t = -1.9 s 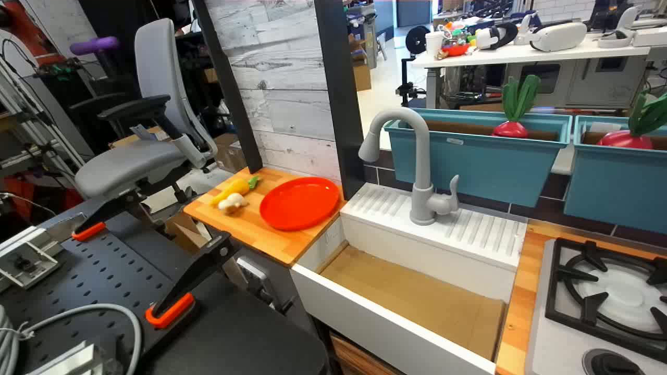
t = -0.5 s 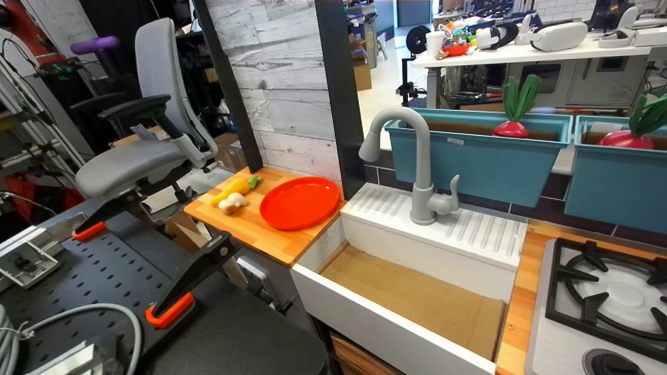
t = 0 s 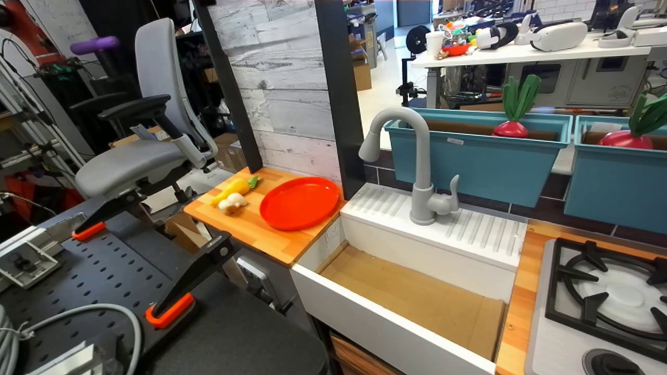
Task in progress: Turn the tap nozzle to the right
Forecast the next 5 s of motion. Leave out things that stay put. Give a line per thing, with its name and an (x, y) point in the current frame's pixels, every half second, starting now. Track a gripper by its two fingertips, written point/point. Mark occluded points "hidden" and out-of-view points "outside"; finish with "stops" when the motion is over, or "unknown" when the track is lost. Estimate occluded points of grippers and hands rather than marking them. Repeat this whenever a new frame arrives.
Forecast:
gripper: (208, 5)/outside (269, 45)/(261, 26) (310, 74)/(300, 50) (334, 98)/(324, 72) (358, 116)/(348, 87) (367, 129)/(360, 99) (372, 138)/(367, 107) (376, 139)/(373, 117) (375, 135)/(374, 127) stops

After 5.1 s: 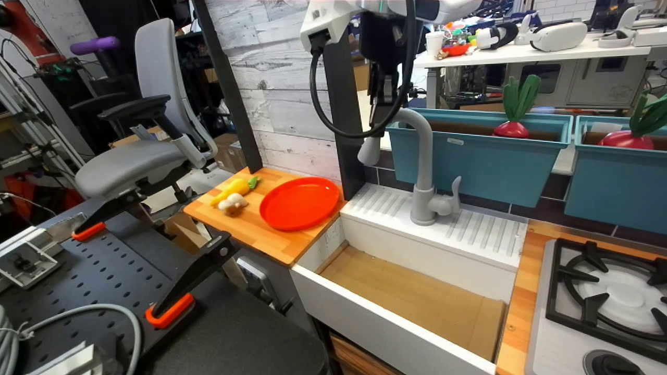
gripper: (377, 138)/(376, 130) (377, 141)/(376, 130) (378, 159)/(376, 130) (381, 158)/(376, 130) (379, 143)/(376, 131) (378, 144)/(375, 137) (382, 147)/(376, 141) (388, 153)/(379, 144) (406, 170)/(381, 147) (407, 175)/(379, 147) (400, 158)/(374, 126)

